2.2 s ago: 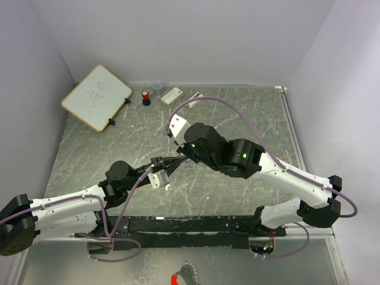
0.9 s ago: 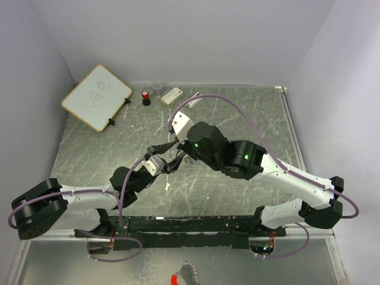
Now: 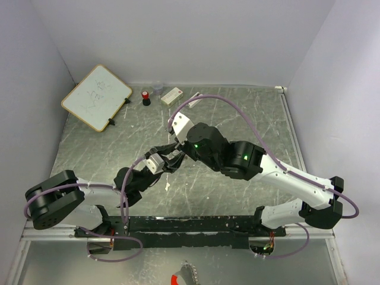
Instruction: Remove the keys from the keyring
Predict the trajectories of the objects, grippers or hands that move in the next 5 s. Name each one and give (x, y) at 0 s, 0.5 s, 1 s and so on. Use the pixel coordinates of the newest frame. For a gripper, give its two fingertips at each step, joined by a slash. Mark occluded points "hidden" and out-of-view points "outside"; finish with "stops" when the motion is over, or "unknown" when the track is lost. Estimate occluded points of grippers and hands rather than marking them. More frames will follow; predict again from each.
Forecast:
key with blue tag: hidden (183, 167) (181, 166) (179, 167) (178, 169) (177, 169) (174, 171) (174, 178) (173, 183) (177, 188) (178, 186)
metal keyring: (182, 157) (184, 159) (184, 158) (183, 158) (182, 157) (182, 158) (183, 160) (184, 167) (185, 174) (188, 178) (189, 176)
robot's left gripper: (184, 141)/(190, 148) (185, 142)/(190, 148) (186, 142)/(190, 147) (188, 144)/(188, 145) (188, 144)/(188, 145) (188, 146)/(188, 146) (190, 150)/(190, 151) (189, 160)/(190, 161) (190, 168)/(190, 169) (191, 174)/(191, 174) (193, 172)/(193, 172)
robot's right gripper: (185, 140)/(186, 139) (185, 141)/(186, 140) (185, 141)/(186, 140) (185, 141)/(186, 140) (187, 138)/(188, 137) (187, 137)/(188, 136) (189, 142)/(190, 141) (189, 152)/(189, 151) (186, 163)/(187, 162) (173, 158)/(174, 156) (207, 114)/(208, 113)

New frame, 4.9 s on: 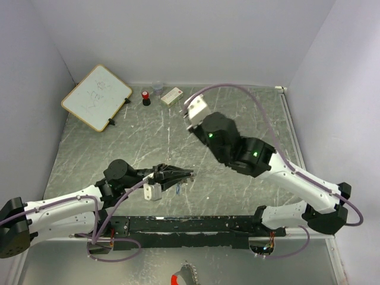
key with blue tag: (178, 188) (181, 173) (179, 162) (176, 157) (176, 157) (172, 152) (170, 151) hidden hidden hidden hidden
metal keyring: (189, 178) (189, 160) (183, 150) (179, 144) (177, 140) (176, 137) (175, 135) (174, 134) (173, 133) (171, 134) (173, 146)
robot's left gripper: (193, 173)/(193, 173) (196, 152)/(196, 152) (183, 133)/(183, 133) (180, 131)/(180, 132) (180, 130)/(180, 131) (179, 128)/(179, 129) (175, 123)/(176, 123) (175, 120)/(175, 121) (173, 120)/(174, 121) (165, 115)/(166, 116) (158, 116)/(166, 119)
robot's right gripper: (199, 119)/(201, 118) (223, 119)/(224, 119) (213, 135)/(213, 135) (207, 141)/(215, 140) (202, 140)/(209, 137) (179, 154)/(186, 148) (172, 155)/(178, 148) (165, 152)/(172, 146) (164, 146)/(166, 144) (170, 147)/(171, 146) (179, 142)/(180, 141)

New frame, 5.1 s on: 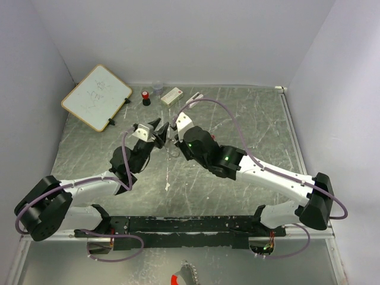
metal keyring: (173, 148) (182, 156) hidden hidden hidden hidden hidden (186, 171) (187, 174) hidden hidden
robot's left gripper: (161, 118)/(168, 122) (174, 130)/(181, 137) (184, 139)/(190, 151) (191, 143)/(194, 153) (193, 147)/(194, 152) (192, 142)/(194, 149) (192, 142)/(193, 145) (185, 134)/(193, 153) (192, 147)/(194, 157) (193, 150)/(194, 157) (192, 150)/(193, 152)
robot's right gripper: (181, 143)/(182, 142) (194, 147)/(195, 146) (194, 146)/(195, 145) (195, 147)/(196, 146) (195, 147)/(196, 146) (195, 146)/(197, 145) (196, 145)/(197, 144) (196, 154)/(197, 153) stops

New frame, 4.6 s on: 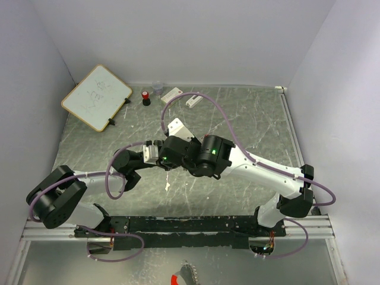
key with blue tag: hidden hidden hidden hidden hidden hidden hidden (183, 142) (183, 146) (183, 150) (186, 151)
metal keyring: hidden hidden hidden hidden hidden hidden hidden (179, 142) (180, 148) (183, 155) (184, 156)
robot's left gripper: (193, 150)/(194, 157) (192, 150)/(193, 151) (193, 150)/(193, 150) (191, 148)/(191, 148) (188, 144)/(188, 144) (186, 142)/(186, 142) (181, 135)/(181, 135) (178, 132)/(178, 132) (180, 137)/(180, 137) (182, 143)/(182, 143) (186, 145)/(186, 145)
robot's right gripper: (197, 154)/(198, 153) (197, 153)/(199, 152) (198, 153)/(199, 151) (197, 150)/(198, 149) (195, 148)/(197, 147) (192, 146)/(194, 145) (195, 139)/(199, 137) (196, 138)/(207, 132) (184, 147)/(195, 138) (199, 149)/(212, 138) (187, 154)/(200, 142)

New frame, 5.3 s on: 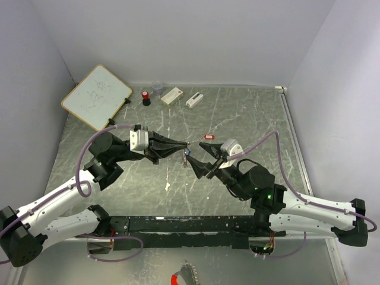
key with blue tag: (188, 151) (188, 151) (190, 148) (193, 143) (196, 139) (198, 135) hidden hidden hidden hidden hidden
metal keyring: (185, 157) (185, 158) (185, 157) (186, 154) (185, 151) (189, 149) hidden hidden hidden hidden hidden
robot's left gripper: (186, 144)/(186, 144) (187, 145)/(187, 145) (187, 145)/(187, 145) (187, 139)/(187, 139) (184, 134)/(186, 138) (186, 135)/(189, 143) (176, 125)/(183, 137) (174, 125)/(187, 141) (180, 126)/(192, 139) (180, 125)/(192, 135) (180, 124)/(190, 133)
robot's right gripper: (186, 154)/(199, 142) (183, 153)/(192, 145) (187, 148)/(192, 144) (191, 141)/(192, 140) (197, 139)/(198, 138) (197, 135)/(199, 135) (192, 128)/(194, 127) (189, 130)/(191, 129) stops

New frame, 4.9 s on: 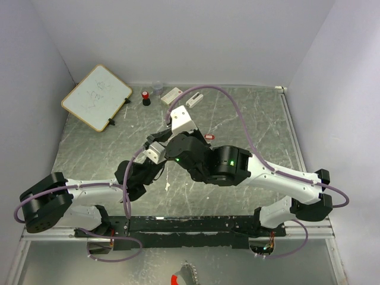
robot's left gripper: (180, 124)/(190, 133) (182, 126)/(189, 132) (184, 127)/(190, 133) (186, 130)/(191, 134) (189, 133)/(190, 134) (188, 133)/(189, 135) (189, 134)/(189, 134) (189, 135)/(189, 135) (190, 135)/(190, 135) (192, 137)/(192, 137) (189, 132)/(189, 132)

